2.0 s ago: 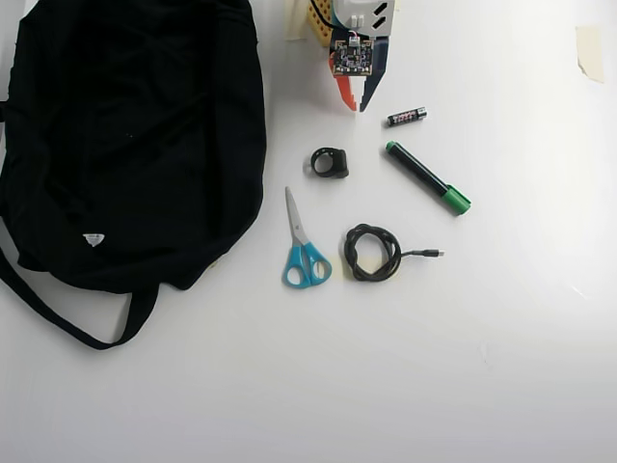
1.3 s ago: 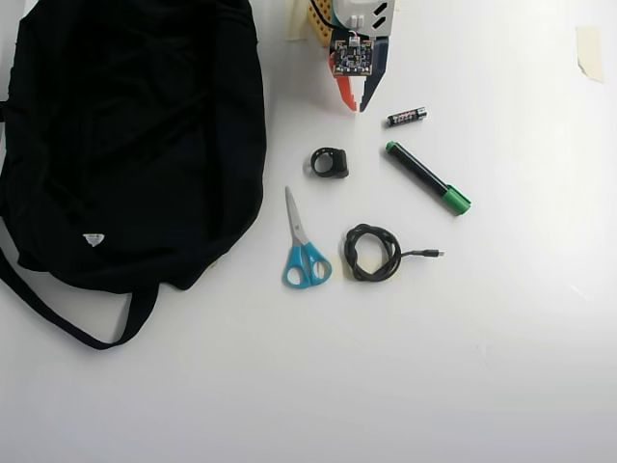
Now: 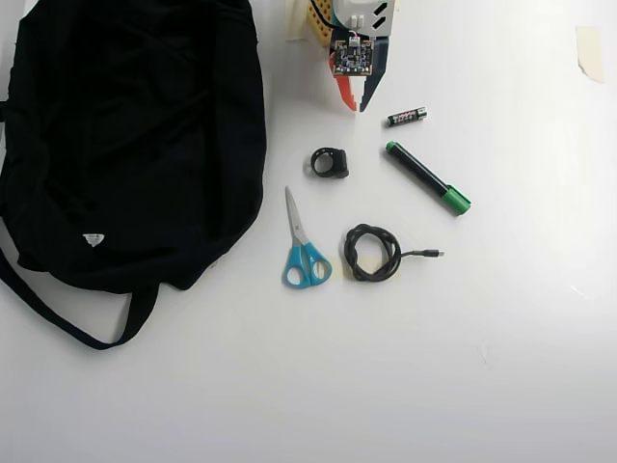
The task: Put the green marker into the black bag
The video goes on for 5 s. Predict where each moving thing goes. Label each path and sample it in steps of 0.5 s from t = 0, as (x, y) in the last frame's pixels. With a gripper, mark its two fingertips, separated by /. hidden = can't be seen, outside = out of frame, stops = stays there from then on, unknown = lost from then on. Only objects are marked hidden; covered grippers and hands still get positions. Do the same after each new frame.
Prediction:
gripper: (362, 109)/(362, 109) (363, 110)/(363, 110) (381, 129)/(381, 129) (391, 144)/(391, 144) (395, 154)/(394, 154) (400, 177)/(400, 177) (407, 207)/(407, 207) (414, 234)/(414, 234) (417, 237)/(417, 237) (423, 237)/(422, 237) (429, 231)/(428, 231)

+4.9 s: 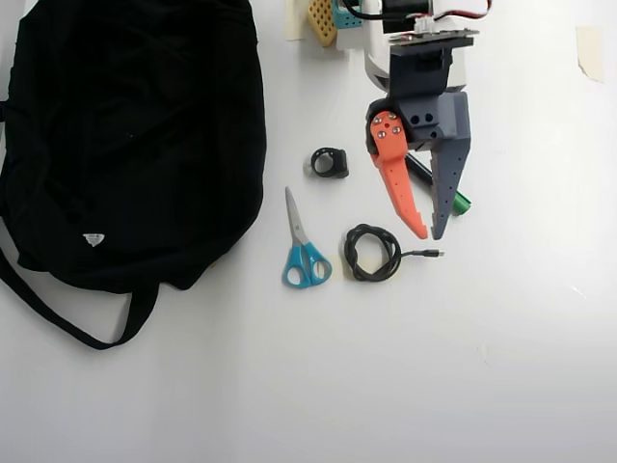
gripper: (432, 236)/(432, 236) (412, 206)/(412, 206) (406, 170)/(405, 170) (411, 141)/(411, 141) (416, 131)/(416, 131) (416, 131)/(416, 131) (411, 135)/(411, 135) (411, 134)/(411, 134) (444, 131)/(444, 131) (459, 134)/(459, 134) (444, 131)/(438, 144)

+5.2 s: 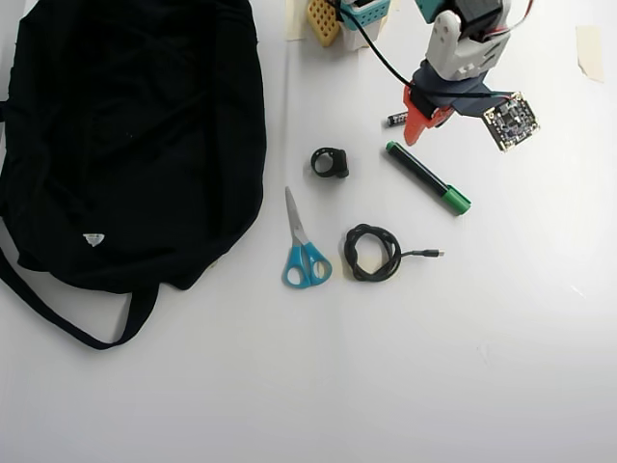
green marker: (428, 177) (428, 177) (428, 177) (428, 177) (428, 177) (428, 177) (433, 173) (437, 169) (438, 168) (439, 166) (442, 164)
gripper: (440, 135)/(433, 150) (441, 147)/(432, 167) (431, 152)/(422, 171) (438, 168)/(430, 188) (448, 165)/(441, 185) (444, 166)/(438, 186) (443, 167)/(438, 184) (444, 167)/(441, 173) (444, 167)/(442, 173) stops

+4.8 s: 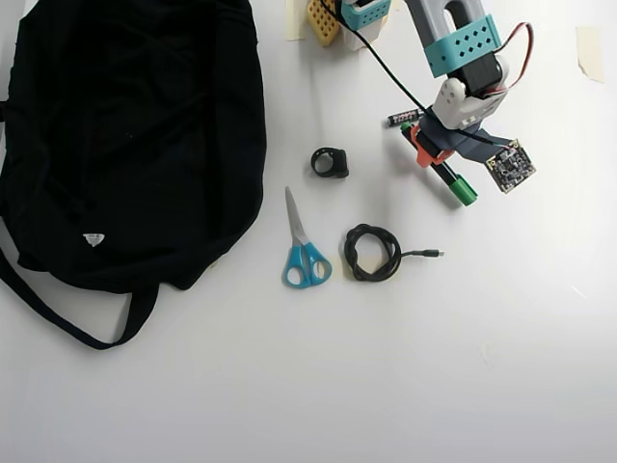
green marker: (439, 164) (447, 165) (443, 147) (407, 120) (359, 113) (295, 111) (206, 68) (140, 58) (146, 86) (150, 94) (150, 94)
gripper: (444, 163)/(442, 168) (451, 164)/(449, 170) (445, 146)/(442, 152) (421, 114)/(417, 119) (364, 115)/(358, 118) (310, 114)/(303, 116) (228, 90)/(220, 88) (141, 73)/(136, 68) (186, 100)/(165, 90) (346, 135)/(346, 135) (373, 96)/(373, 96)

